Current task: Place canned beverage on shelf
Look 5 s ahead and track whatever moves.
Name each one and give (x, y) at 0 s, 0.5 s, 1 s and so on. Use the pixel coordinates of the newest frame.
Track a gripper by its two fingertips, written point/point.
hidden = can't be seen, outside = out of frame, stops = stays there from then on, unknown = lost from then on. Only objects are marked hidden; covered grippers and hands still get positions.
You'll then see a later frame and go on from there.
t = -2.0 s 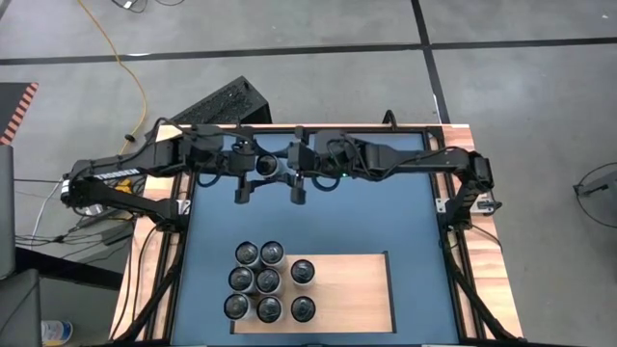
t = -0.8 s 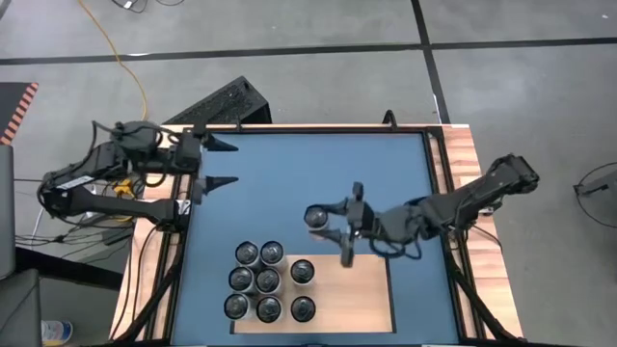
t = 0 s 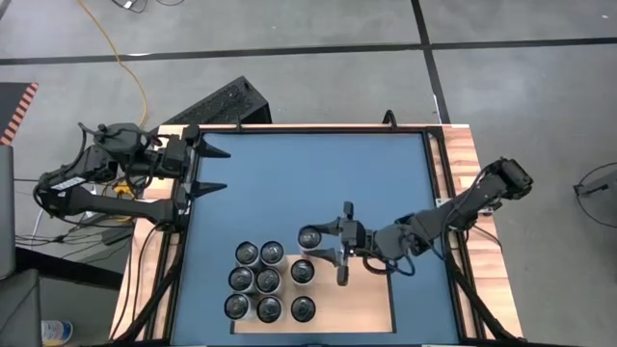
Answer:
silver beverage can with dark lid: (309, 243) (301, 248) (302, 250) (297, 256) (297, 256) (298, 256) (300, 257) (303, 256) stops
robot's left gripper: (230, 157)/(226, 186) (230, 157)/(227, 185) (230, 157)/(227, 185) (230, 157)/(227, 185) (230, 157)/(227, 185) (230, 156)/(227, 185) (230, 156)/(227, 185) (230, 156)/(227, 185) (230, 155)/(227, 183) (231, 160)/(228, 187) (253, 181)/(247, 207)
robot's right gripper: (307, 248)/(309, 232) (298, 254)/(300, 238) (299, 255)/(300, 238) (294, 260)/(295, 244) (294, 261)/(295, 243) (295, 264)/(296, 244) (296, 264)/(297, 243) (298, 267)/(300, 241) (328, 258)/(328, 229) (367, 233)/(363, 205) (366, 229)/(362, 199)

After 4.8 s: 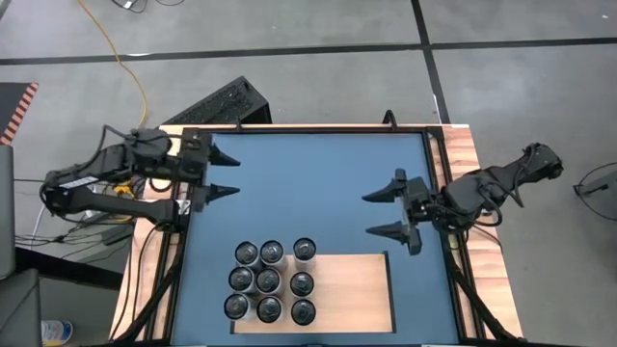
robot's left gripper: (240, 166)/(238, 191) (245, 182)/(238, 208) (235, 171)/(231, 198) (229, 182)/(224, 207) (227, 186)/(223, 207) (242, 197)/(237, 217) (243, 197)/(239, 216) (244, 202)/(241, 222) stops
robot's right gripper: (366, 229)/(363, 201) (382, 214)/(378, 185) (408, 188)/(404, 162) (424, 177)/(420, 158) (417, 186)/(414, 168) (396, 199)/(397, 182) (385, 208)/(386, 190) stops

